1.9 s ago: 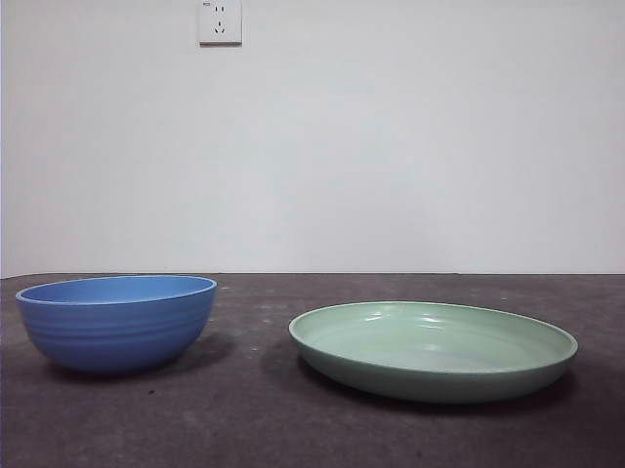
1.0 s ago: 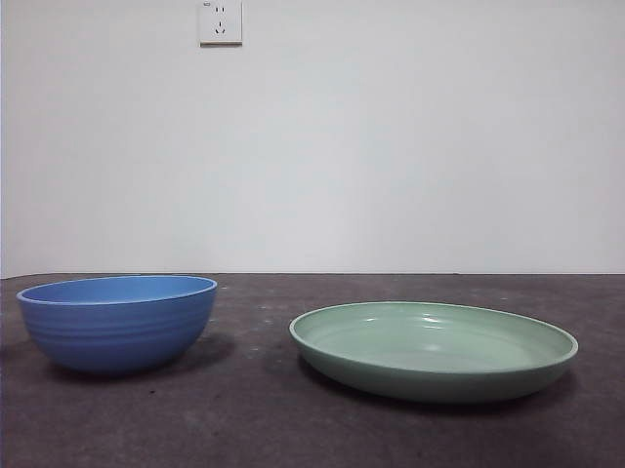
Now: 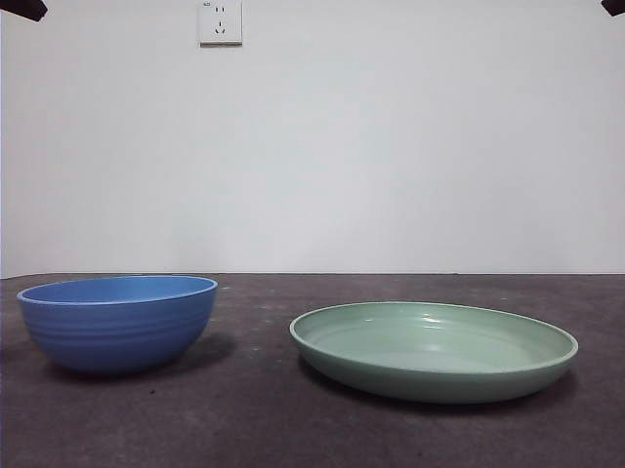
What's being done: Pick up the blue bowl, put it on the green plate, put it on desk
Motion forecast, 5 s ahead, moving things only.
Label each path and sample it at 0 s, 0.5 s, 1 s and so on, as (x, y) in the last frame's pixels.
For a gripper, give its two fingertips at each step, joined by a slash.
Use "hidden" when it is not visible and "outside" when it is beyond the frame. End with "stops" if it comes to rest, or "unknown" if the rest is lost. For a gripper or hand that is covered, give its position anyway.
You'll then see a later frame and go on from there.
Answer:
blue bowl: (116, 324) (116, 324) (116, 324) (116, 324) (116, 324) (116, 324) (119, 317) (120, 286) (197, 186) (344, 222) (430, 315)
left gripper: (45, 12)/(38, 20) (18, 40)/(12, 47) (43, 59)/(4, 87) (64, 138)/(0, 177) (89, 256)/(0, 297) (86, 305)/(15, 330) (61, 311)/(42, 317) (61, 282)/(47, 286) (135, 171)/(124, 174) (278, 208)/(267, 211) (358, 291)/(345, 292)

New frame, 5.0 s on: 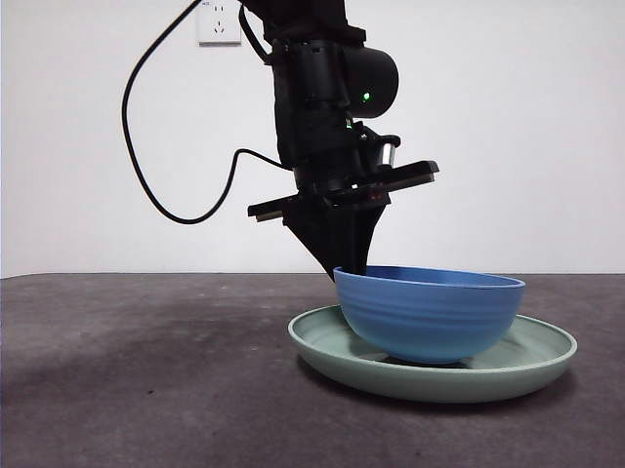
left gripper: (357, 291)/(345, 292) (364, 294)/(342, 293) (372, 267)/(303, 268) outside outside outside outside outside outside outside outside
right gripper: outside outside outside outside outside outside outside (567, 112)/(623, 156) (573, 269)/(621, 306) (532, 330)/(578, 349) (523, 352)/(544, 351)

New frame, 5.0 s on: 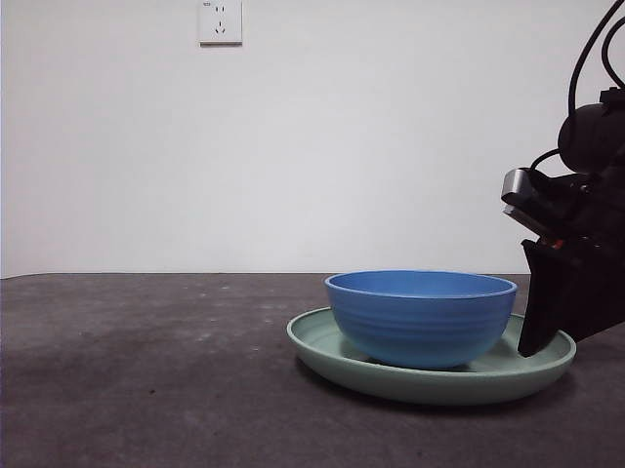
blue bowl: (421, 319) (397, 284) (278, 265) (274, 316) stops
green plate: (432, 353) (410, 318) (281, 299) (276, 349) stops
right gripper: (524, 355)/(545, 353) (493, 296)/(511, 293) (381, 288)/(399, 286) (368, 316)/(414, 334) (429, 158)/(506, 203) (464, 68)/(559, 129) outside outside outside outside outside

